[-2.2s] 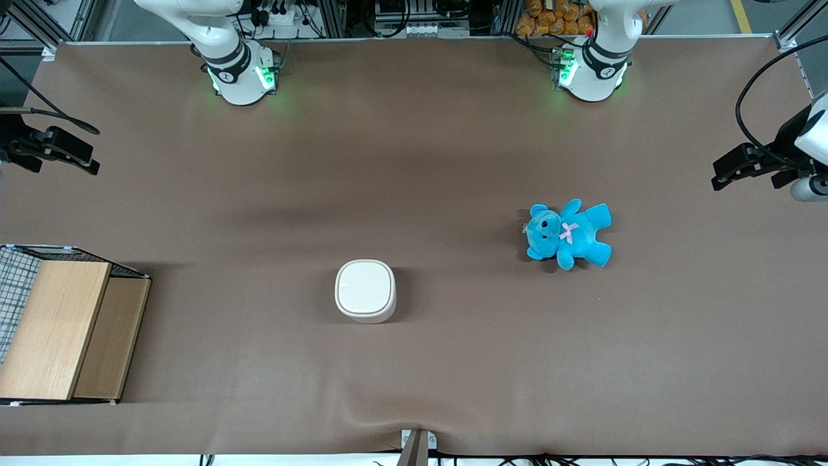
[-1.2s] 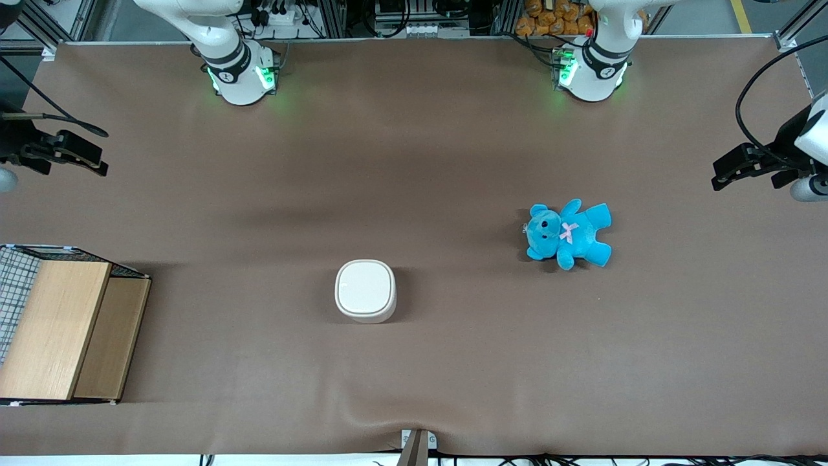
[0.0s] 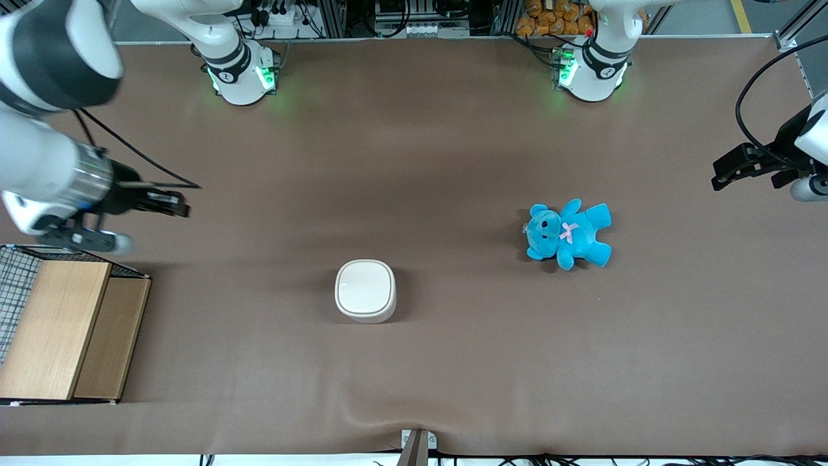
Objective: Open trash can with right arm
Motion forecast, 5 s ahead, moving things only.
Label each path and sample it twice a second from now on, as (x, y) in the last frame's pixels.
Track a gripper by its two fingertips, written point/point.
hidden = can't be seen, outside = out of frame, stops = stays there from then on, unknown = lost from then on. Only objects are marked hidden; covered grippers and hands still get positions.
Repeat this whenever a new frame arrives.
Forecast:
gripper: (175, 211)/(188, 212) (251, 245)/(252, 245) (298, 273)/(298, 273) (328, 276)/(329, 276) (340, 286)/(341, 286) (349, 284)/(350, 285) (347, 287)/(347, 287) (347, 290)/(347, 290) (348, 290)/(349, 290) (346, 282)/(346, 282) (365, 271)/(365, 271)

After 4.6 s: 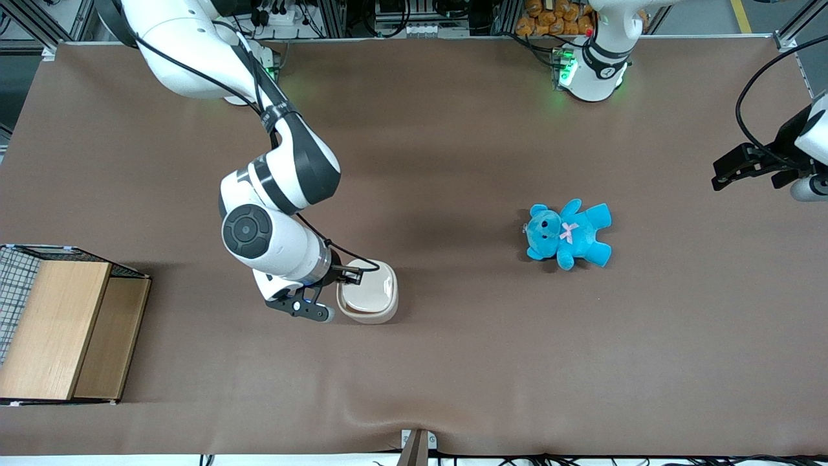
gripper: (348, 279)/(348, 279) (372, 268)/(372, 268) (361, 261)/(378, 270) (286, 249)/(322, 264) (217, 227)/(256, 243) (125, 205)/(172, 212) (86, 187)/(137, 191) (78, 170)/(129, 172) (48, 168)/(102, 170) (28, 164)/(82, 166) (20, 149)/(75, 151)

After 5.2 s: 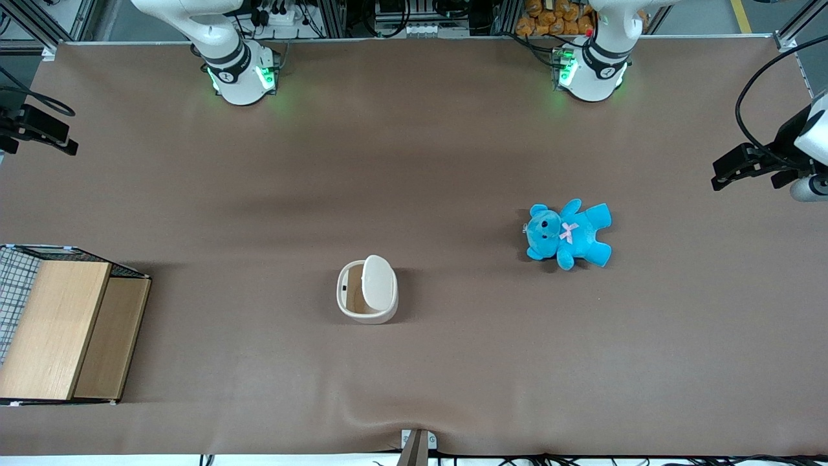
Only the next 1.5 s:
gripper: (21, 150)/(75, 151) (23, 152)/(77, 153) (43, 163)/(95, 163) (95, 194)/(140, 192)

